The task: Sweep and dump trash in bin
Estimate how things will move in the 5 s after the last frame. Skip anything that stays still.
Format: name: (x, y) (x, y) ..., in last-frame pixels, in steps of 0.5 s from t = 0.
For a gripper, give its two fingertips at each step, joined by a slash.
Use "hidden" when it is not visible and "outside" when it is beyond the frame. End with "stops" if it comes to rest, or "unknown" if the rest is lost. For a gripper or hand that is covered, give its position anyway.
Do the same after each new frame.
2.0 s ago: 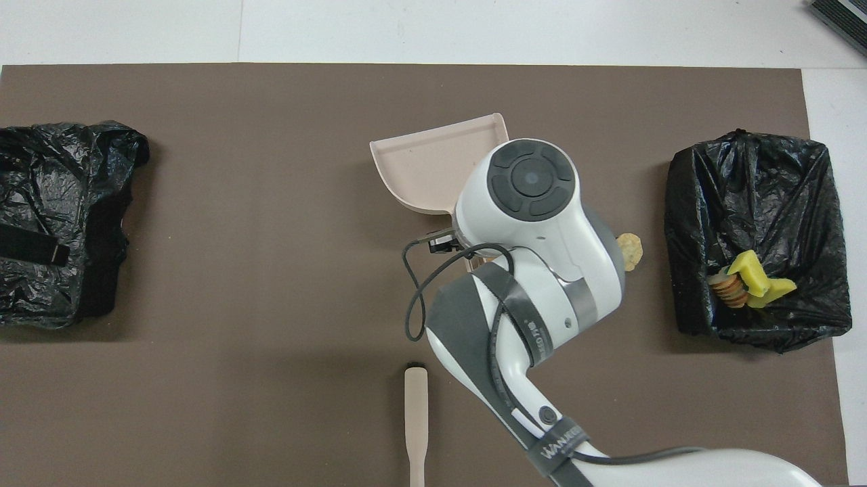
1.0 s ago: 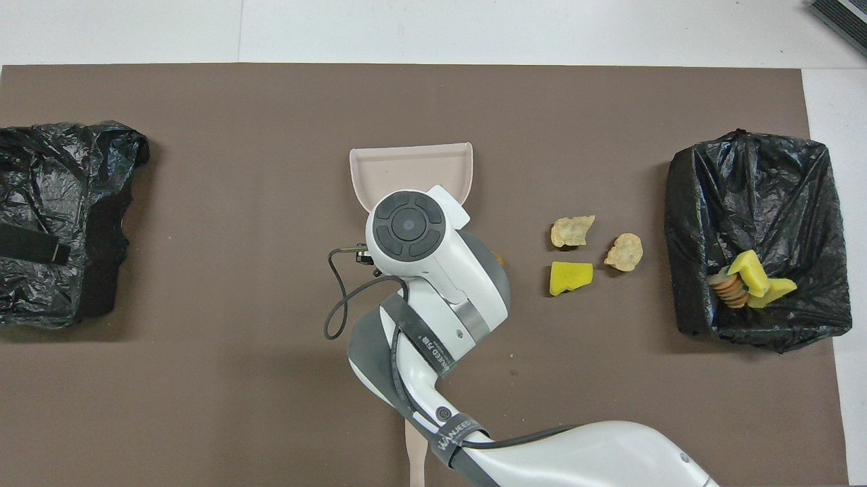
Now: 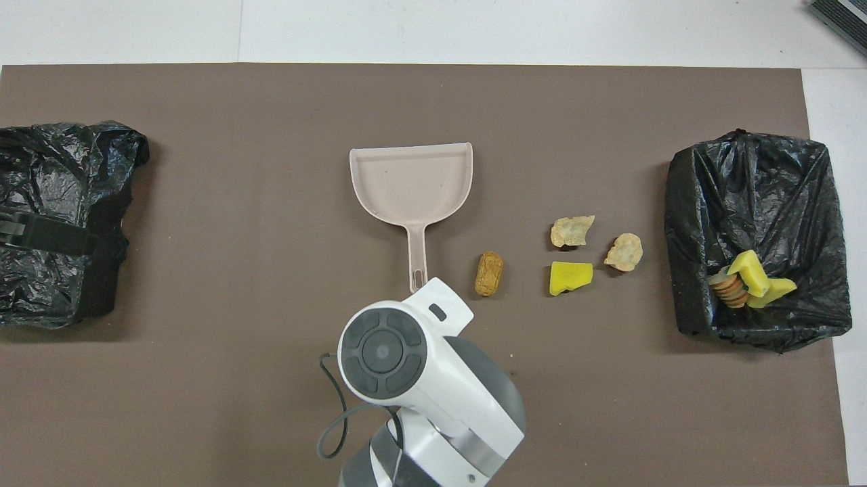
beige hand brush: hidden (416, 441) (416, 441) (416, 441) (416, 441) (416, 441) (436, 429) (504, 398) (546, 368) (574, 344) (598, 323)
robot's left gripper: (84, 242)/(3, 228) (194, 219)/(122, 205) (301, 208)/(238, 200) (400, 227)/(346, 222) (433, 245)/(382, 243) (433, 243)/(385, 242) (431, 235)/(388, 235) (422, 238)/(401, 238) (416, 243)/(400, 242) (422, 248)/(391, 247) (415, 253)/(398, 252)
robot's right gripper: (440, 350)/(383, 351) (441, 423)/(384, 425) (445, 465)/(390, 467) (446, 484)/(395, 485) (432, 485)/(406, 486) (426, 484)/(412, 485) (441, 470)/(426, 469) (512, 438)/(496, 438) (564, 395)/(548, 394) (585, 373)/(569, 373) (594, 360)/(578, 360)

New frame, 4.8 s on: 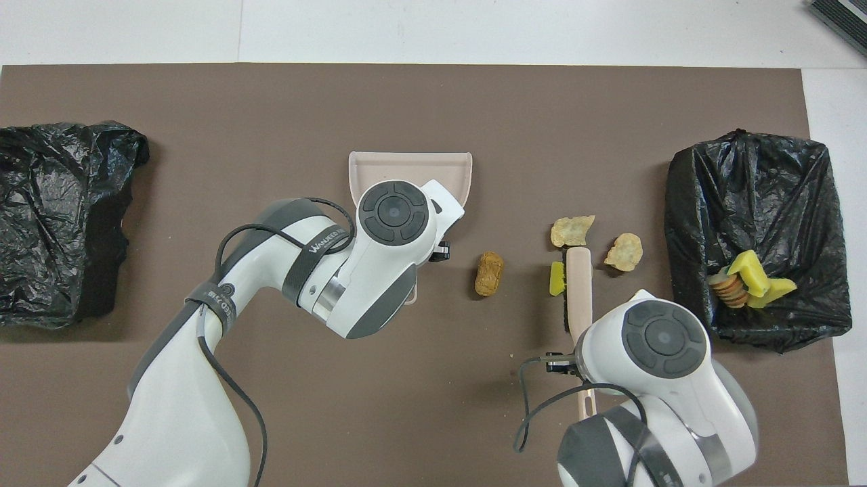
beige dustpan: (409, 208) (401, 198) (390, 208) (370, 231) (367, 263) (374, 279) (380, 284) (384, 287) stops
beige hand brush: (583, 334) (616, 310) (657, 288) (662, 283) (656, 281) (621, 281) (599, 281) (601, 281) (601, 282) (579, 300) (518, 312)
brown nugget: (489, 273) (489, 273) (489, 273) (489, 273) (489, 273) (489, 273) (488, 274) (486, 274) (484, 275) (481, 276) (458, 281)
yellow sponge piece: (570, 277) (570, 277) (570, 277) (570, 277) (570, 277) (564, 280) (551, 286) (536, 294) (523, 302) (520, 304) (497, 319)
pale food scrap: (572, 231) (572, 231) (572, 231) (572, 231) (572, 231) (562, 237) (544, 242) (526, 245) (509, 248) (505, 247) (473, 245)
pale food scrap: (623, 252) (623, 252) (623, 252) (623, 252) (624, 253) (604, 253) (577, 254) (556, 259) (536, 262) (529, 266) (486, 283)
robot's left gripper: (419, 253)/(394, 252) (407, 247)/(391, 246) (373, 257)/(357, 250) (334, 266)/(322, 253) (313, 293)/(305, 277) (318, 298)/(314, 281) (322, 303)/(318, 286) (324, 305)/(320, 289) (328, 308)/(325, 291) stops
robot's right gripper: (589, 366)/(573, 366) (623, 340)/(607, 341) (665, 313)/(649, 316) (676, 307)/(661, 310) (674, 303)/(659, 306) (644, 299)/(630, 303) (585, 307)/(572, 312) (566, 311)/(551, 316) (620, 305)/(605, 307) (590, 322)/(576, 324) (530, 336)/(516, 338)

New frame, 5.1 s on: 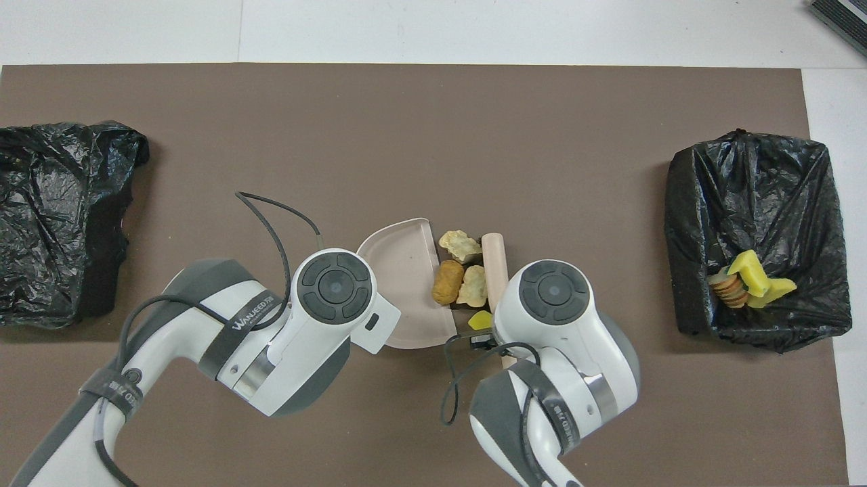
beige dustpan: (389, 289) (389, 289) (389, 290) (389, 294) (391, 308) (390, 314) (387, 312) (380, 307) (358, 293) (298, 265) (168, 249)
beige hand brush: (503, 317) (454, 319) (499, 335) (531, 355) (508, 375) (460, 357) (438, 358) (471, 360) (500, 362) (453, 398) (425, 405)
brown nugget: (447, 281) (400, 267) (398, 266) (400, 270) (401, 284) (400, 288) (387, 282) (375, 275) (352, 263) (290, 235) (159, 219)
yellow sponge piece: (482, 326) hidden hidden (478, 337) (474, 334) (430, 329) (404, 336) (394, 338) (369, 325) (308, 300) (187, 285)
pale food scrap: (459, 245) (426, 238) (433, 242) (441, 247) (446, 256) (438, 262) (422, 264) (410, 261) (391, 248) (332, 219) (202, 198)
pale food scrap: (473, 287) (423, 288) (424, 290) (427, 295) (428, 311) (406, 315) (389, 313) (380, 311) (356, 298) (290, 274) (164, 260)
robot's left gripper: (330, 308)/(327, 291) (330, 308)/(327, 291) (330, 308)/(327, 291) (331, 309)/(328, 292) (328, 319)/(327, 302) (326, 324)/(325, 307) (324, 323)/(323, 306) (318, 318)/(317, 301) (294, 301)/(294, 284) (224, 272)/(223, 254) (101, 261)/(100, 242)
robot's right gripper: (514, 341)/(500, 343) (459, 351)/(444, 352) (521, 345)/(506, 345) (548, 394)/(533, 393) (508, 408)/(494, 404) (458, 382)/(444, 378) (432, 390)/(418, 390) (484, 392)/(469, 393) (517, 396)/(502, 400) (464, 435)/(449, 437) (419, 447)/(405, 448)

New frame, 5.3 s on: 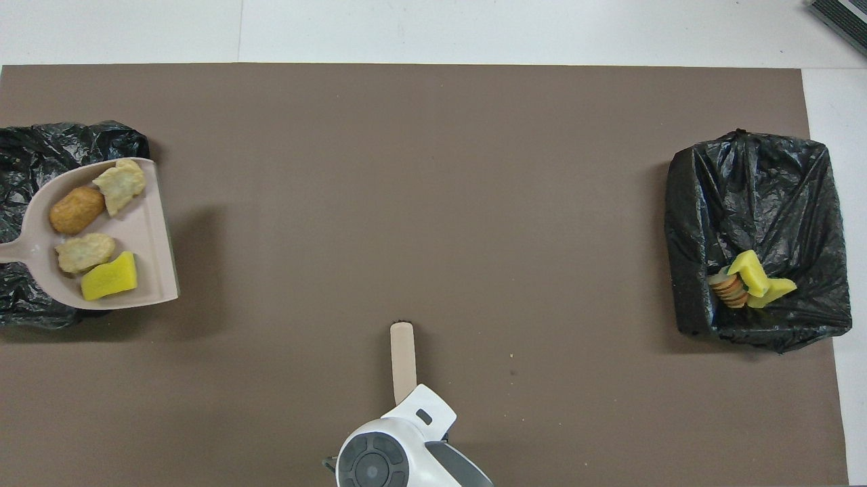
beige dustpan: (85, 239) (5, 237) (3, 243) (1, 223) hidden hidden hidden (8, 212) (61, 182) (151, 177) (249, 173)
brown nugget: (76, 210) hidden hidden hidden (3, 213) (0, 245) (0, 246) hidden (0, 246) hidden hidden
yellow sponge piece: (110, 276) (0, 277) hidden hidden hidden hidden hidden hidden hidden hidden hidden
pale food scrap: (119, 185) (7, 182) (0, 189) hidden (31, 211) (30, 212) (30, 212) (30, 212) (30, 212) hidden hidden
pale food scrap: (84, 252) hidden hidden hidden (56, 229) (56, 229) (56, 229) (56, 229) (56, 229) hidden hidden
robot's left gripper: outside outside outside outside outside outside outside outside outside (65, 218)/(55, 201) (210, 222)/(195, 211)
robot's right gripper: (417, 439)/(402, 440) (417, 420)/(394, 422) (442, 385)/(385, 390) (536, 306)/(472, 320) (692, 236)/(627, 249) (807, 222)/(737, 223) (848, 226)/(772, 224) (845, 230)/(769, 229) stops

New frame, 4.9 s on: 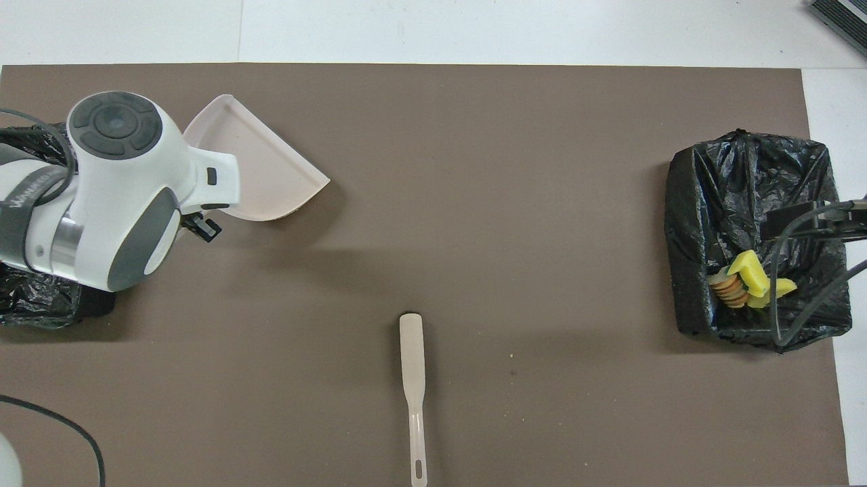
beige dustpan: (236, 173) (321, 170) (361, 162) (392, 168) (400, 172) (407, 178) (413, 183) stops
robot's left gripper: (191, 222)/(176, 209) (309, 224)/(292, 219) (370, 214)/(353, 215) (407, 218)/(391, 220) (413, 219)/(397, 221) (416, 223)/(400, 223) (423, 221)/(393, 222) (352, 219)/(296, 223) (229, 218)/(162, 218) (180, 216)/(106, 212) (77, 214)/outside

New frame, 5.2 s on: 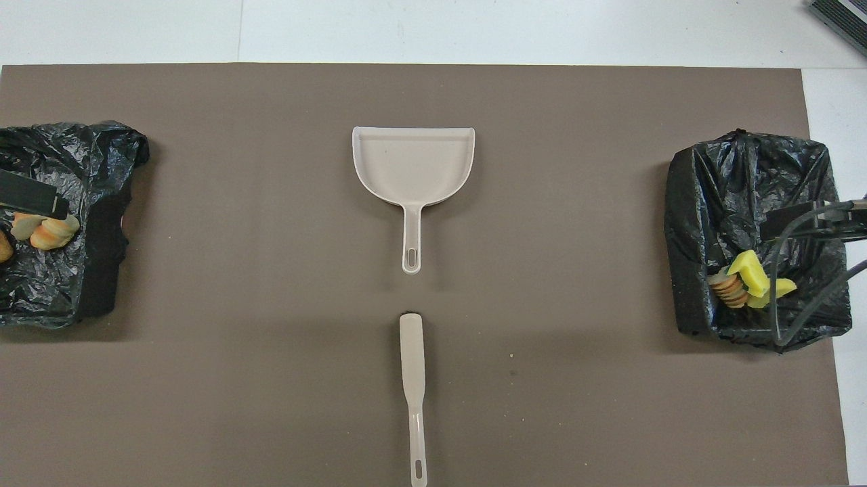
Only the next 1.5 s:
robot's left gripper: (58, 209)/outside (52, 220)/outside (57, 245)/outside (54, 245)/outside

